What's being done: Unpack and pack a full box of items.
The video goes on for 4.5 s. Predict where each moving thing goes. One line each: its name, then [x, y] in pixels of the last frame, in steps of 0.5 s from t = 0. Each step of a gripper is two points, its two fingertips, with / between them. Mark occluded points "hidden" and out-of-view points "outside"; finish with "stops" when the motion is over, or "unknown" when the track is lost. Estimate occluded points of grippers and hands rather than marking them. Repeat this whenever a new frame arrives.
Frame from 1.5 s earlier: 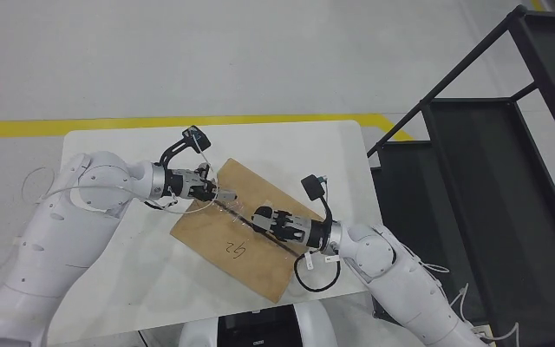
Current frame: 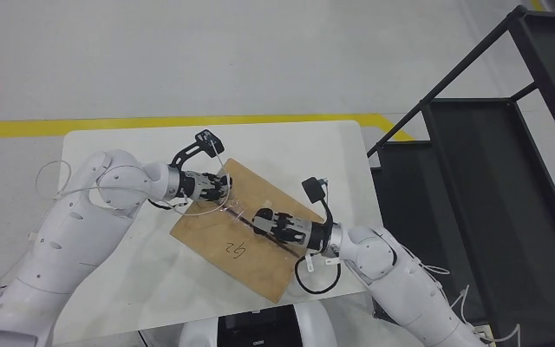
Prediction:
robot's left gripper: [234, 189]/[234, 190] [233, 184]/[234, 185] [215, 172]/[230, 186] [212, 169]/[240, 201] [218, 168]/[234, 183] [189, 159]/[189, 159] [182, 162]/[182, 162] [180, 163]/[180, 163] [176, 165]/[177, 165] [167, 152]/[168, 152]
robot's right gripper: [252, 220]/[252, 220] [254, 237]/[254, 237] [255, 241]/[256, 241] [252, 243]/[252, 243] [230, 231]/[230, 231] [227, 206]/[228, 206] [223, 204]/[224, 204] [222, 195]/[222, 195] [217, 191]/[217, 191] [255, 201]/[255, 201]

